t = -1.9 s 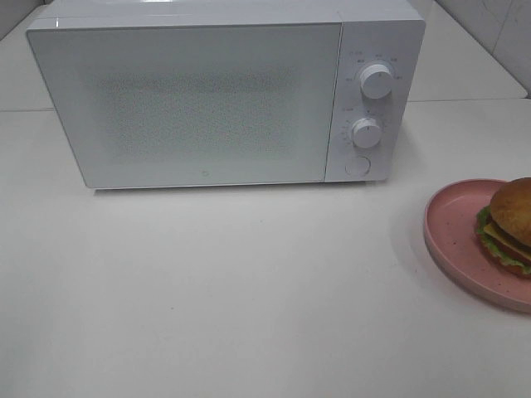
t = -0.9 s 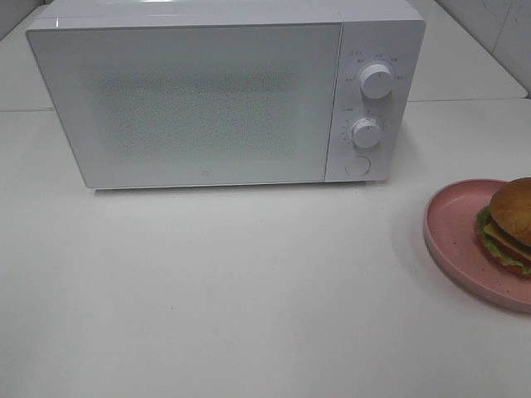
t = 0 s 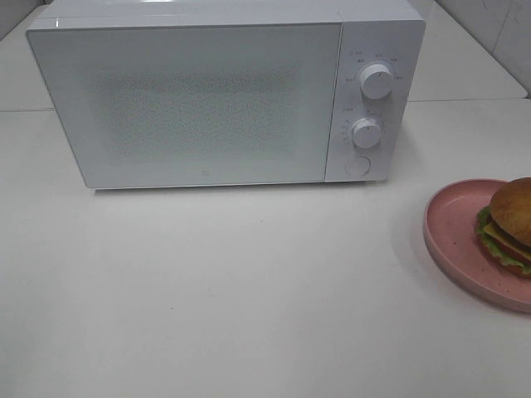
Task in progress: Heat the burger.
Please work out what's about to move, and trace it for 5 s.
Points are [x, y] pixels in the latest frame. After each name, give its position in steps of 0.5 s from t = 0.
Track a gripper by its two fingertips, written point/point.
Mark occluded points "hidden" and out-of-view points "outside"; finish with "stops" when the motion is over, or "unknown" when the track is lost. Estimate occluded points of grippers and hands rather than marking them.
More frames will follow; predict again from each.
right gripper: outside outside outside outside outside outside [420, 174]/[421, 126] [353, 181]/[348, 161] [348, 196]/[350, 187] [346, 199]/[348, 191] [335, 176]/[337, 170]

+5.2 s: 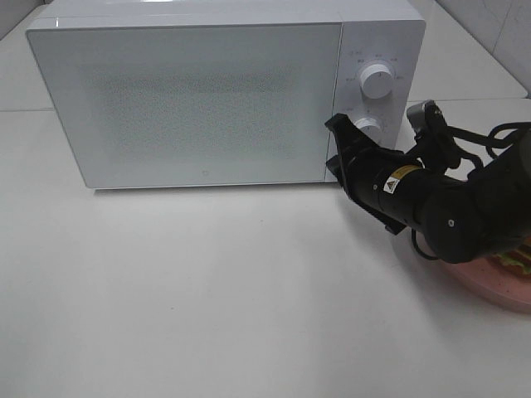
white microwave door: [195, 106] [195, 106] [195, 106] [194, 110] [190, 128] [142, 169] [116, 181] stops
right gripper: [330, 167]/[332, 162] [348, 172]/[350, 167] [350, 165]/[352, 159] [352, 168]/[354, 163] [353, 169]/[354, 164] [351, 168]/[353, 163] [344, 179]/[345, 173] [319, 184]/[321, 173] [350, 224]/[368, 217] [363, 246]/[400, 234] [371, 260]/[424, 237]

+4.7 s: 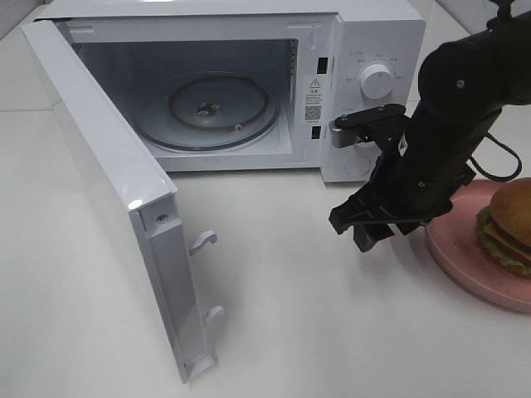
pink plate: [509, 245] [509, 245] [509, 245] [509, 245] [509, 245] [509, 245] [507, 246] [499, 248] [492, 250] [471, 252] [440, 252]
burger: [520, 227] [520, 227] [520, 227] [520, 227] [520, 227] [520, 227] [516, 227] [507, 225] [497, 224] [471, 223] [436, 224]
right gripper: [363, 250]/[409, 233] [376, 267]/[434, 240] [376, 258]/[432, 234] [378, 253]/[432, 230] [387, 260]/[436, 237] [395, 267]/[441, 244] [402, 273]/[442, 251] [409, 279]/[436, 260] [415, 284]/[430, 269] [410, 289]/[419, 275] [398, 294]/[405, 280]

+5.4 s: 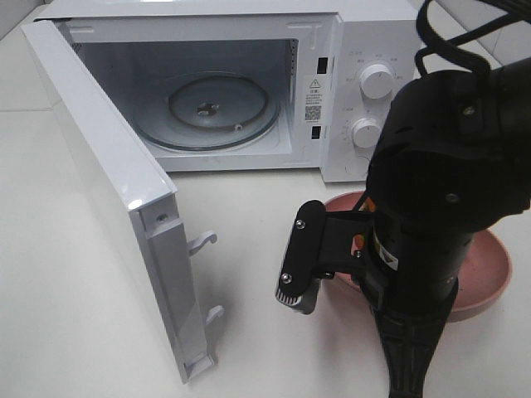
pink plate: [416, 253] [355, 246] [283, 226] [256, 193] [227, 161] [207, 131] [224, 112] [222, 116] [221, 121] stops
burger: [407, 224] [348, 208] [278, 188] [255, 158] [226, 129] [208, 101] [229, 85] [230, 88] [228, 93] stops
right gripper: [388, 298]/[393, 284] [371, 307]/[373, 290] [331, 281]/[333, 264] [313, 235]/[315, 221] [280, 200]/[282, 186] [251, 168]/[254, 154] [243, 150]/[244, 137] [236, 153]/[238, 139] [233, 159]/[245, 146] [237, 160]/[268, 143] [244, 158]/[296, 133]

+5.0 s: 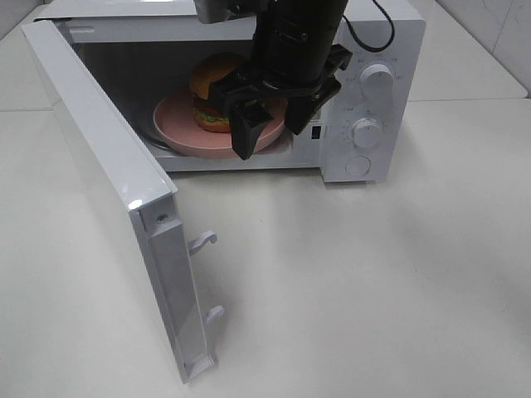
right gripper: [244, 158]/[296, 133] [301, 128]/[358, 100] [444, 129]/[510, 116] outside outside outside outside outside outside outside outside

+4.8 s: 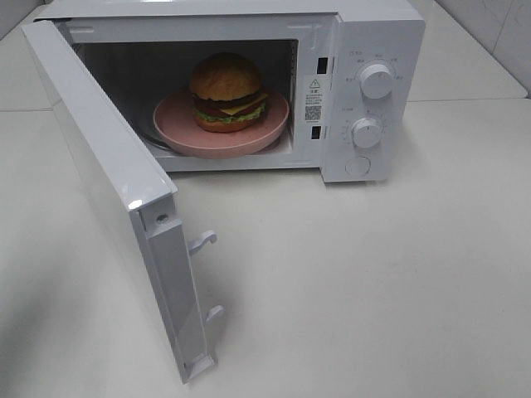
white microwave door: [116, 181] [116, 181] [145, 163] [189, 128] [195, 111] [195, 109] stops
left gripper: outside [66, 191]/[61, 206] [126, 173]/[122, 185] [184, 132]/[184, 141] [218, 112]/[222, 119] [253, 123]/[260, 126] [269, 127]/[277, 129] [272, 127]/[280, 129] [249, 134]/[259, 135] [189, 153]/[201, 148] [131, 128]/[146, 119]

